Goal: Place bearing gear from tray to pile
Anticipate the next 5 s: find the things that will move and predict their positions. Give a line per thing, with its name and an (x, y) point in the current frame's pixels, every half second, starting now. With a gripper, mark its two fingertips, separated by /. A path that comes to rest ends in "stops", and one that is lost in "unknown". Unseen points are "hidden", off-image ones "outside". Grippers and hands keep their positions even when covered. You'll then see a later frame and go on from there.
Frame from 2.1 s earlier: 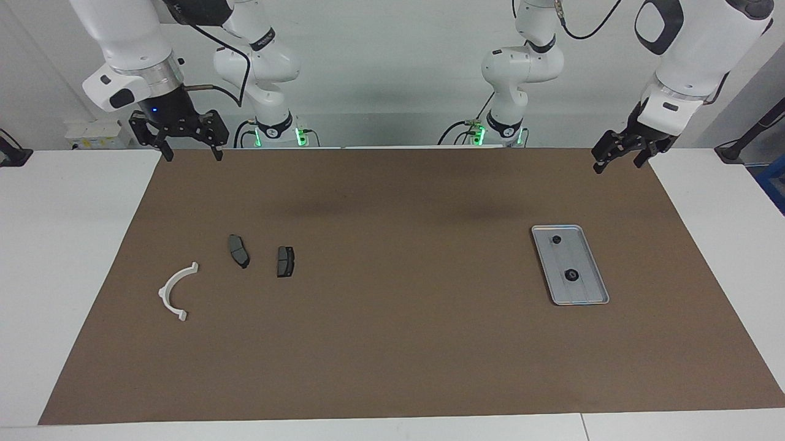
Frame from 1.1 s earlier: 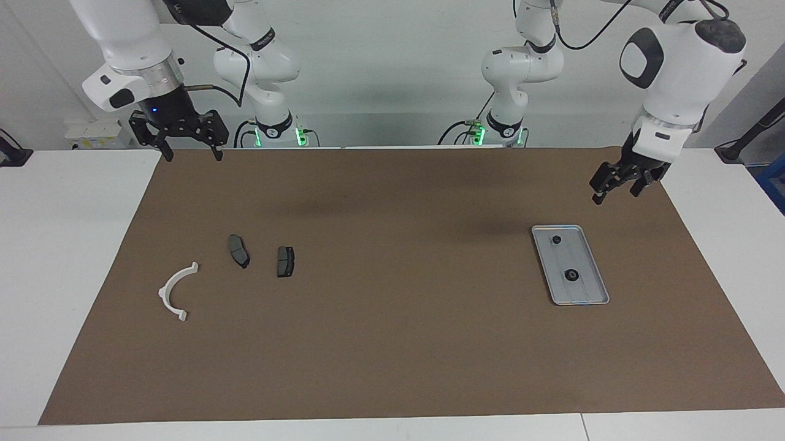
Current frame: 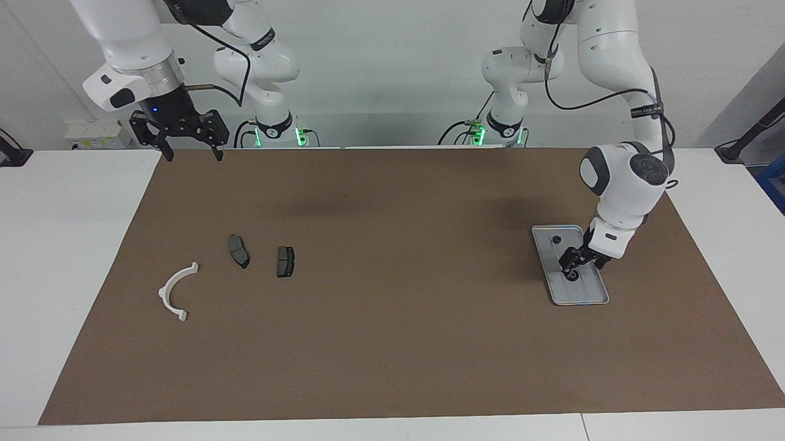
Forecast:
larger black bearing gear: (572, 274) (572, 274) (572, 274) (571, 274) (562, 273) (517, 270) (432, 261) stops
robot's left gripper: (567, 279)/(596, 271) (566, 279)/(595, 271) (565, 280)/(589, 274) (568, 281)/(583, 276) (562, 277)/(572, 272) (460, 267)/(469, 260) (435, 267)/(444, 260) (432, 266)/(445, 257) (494, 247)/(522, 235) (542, 238)/(573, 233) (542, 236)/(573, 230)
robot's right gripper: (172, 157)/(217, 157) (174, 155)/(219, 155) (175, 155)/(221, 153) (204, 160)/(248, 157) (238, 191)/(278, 189) (245, 197)/(284, 195) (245, 197)/(284, 195) (255, 196)/(294, 195) (292, 203)/(328, 206) (351, 218)/(385, 223) (400, 235)/(433, 242)

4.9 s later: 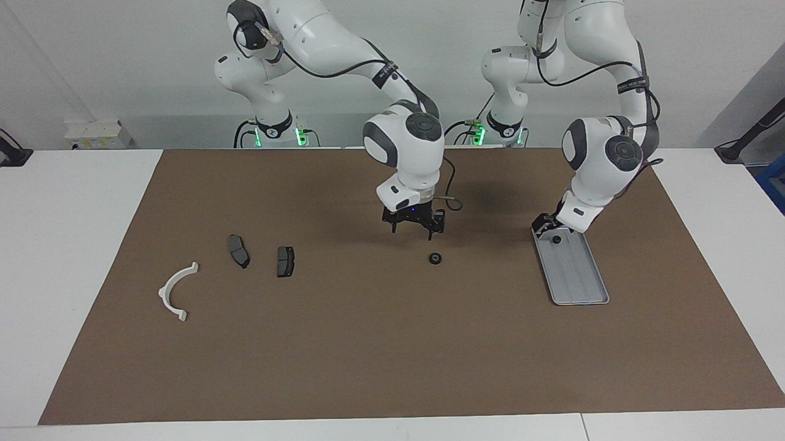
larger black bearing gear: (434, 258) (434, 258) (434, 258) (434, 258) (434, 258) (434, 258) (433, 259) (385, 268) (293, 274) (242, 310) (248, 325)
smaller black bearing gear: (556, 239) (556, 239) (556, 239) (556, 239) (556, 239) (556, 239) (556, 239) (547, 241) (525, 247) (439, 257) (434, 263)
robot's left gripper: (541, 236)/(571, 230) (552, 238)/(583, 235) (547, 237)/(574, 233) (549, 237)/(570, 233) (549, 240)/(569, 235) (549, 240)/(567, 236) (549, 243)/(567, 239) (553, 242)/(560, 241) (532, 249)/(539, 246) (440, 260)/(447, 256) (433, 268)/(440, 264)
robot's right gripper: (394, 231)/(427, 238) (416, 245)/(448, 252) (418, 252)/(449, 259) (420, 254)/(451, 263) (423, 256)/(448, 263) (431, 259)/(444, 263) (431, 259)/(443, 263) (391, 267)/(404, 271) (290, 271)/(306, 270) (234, 311)/(249, 308) (241, 326)/(255, 323)

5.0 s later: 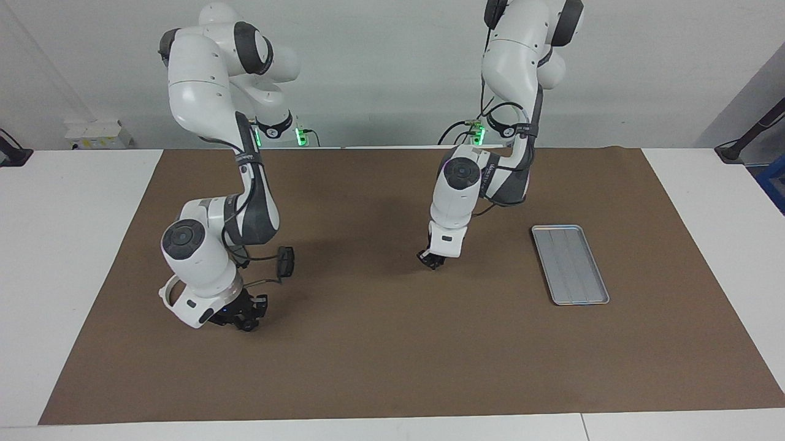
robot's left gripper: (433, 268)/(440, 264) (436, 271)/(447, 263) (542, 240)/(570, 223) (581, 194)/(612, 182) (586, 191)/(619, 181) (594, 182)/(628, 173) (590, 177)/(625, 169) stops
robot's right gripper: (241, 326)/(255, 323) (239, 327)/(258, 323) (269, 292)/(307, 288) (365, 240)/(401, 246) (408, 234)/(441, 241) (414, 247)/(447, 253) (415, 254)/(445, 262) (419, 255)/(445, 262) (425, 258)/(442, 263) stops

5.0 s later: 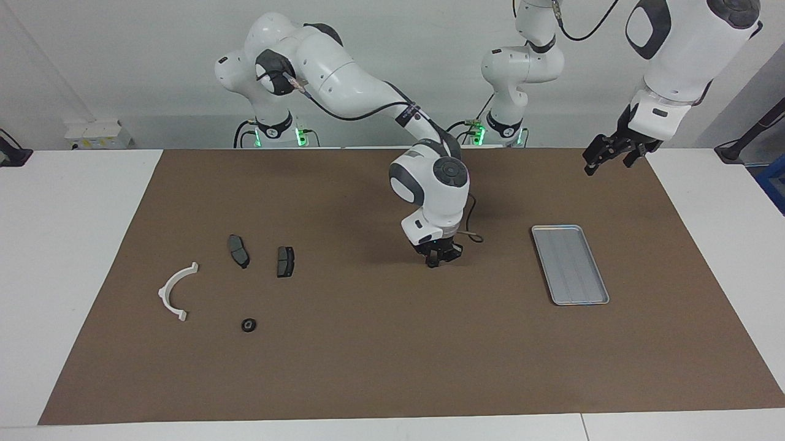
smaller black bearing gear: (433, 263) (418, 271) (354, 282) (297, 311) (290, 322) (286, 330) stops
robot's right gripper: (429, 263)/(437, 265) (414, 269)/(423, 272) (350, 280)/(360, 280) (287, 315)/(297, 314) (280, 329)/(290, 328) (275, 329)/(296, 326) (263, 326)/(301, 322) (254, 322)/(293, 318) (217, 278)/(260, 277) (203, 213)/(249, 210) (178, 158)/(224, 156)

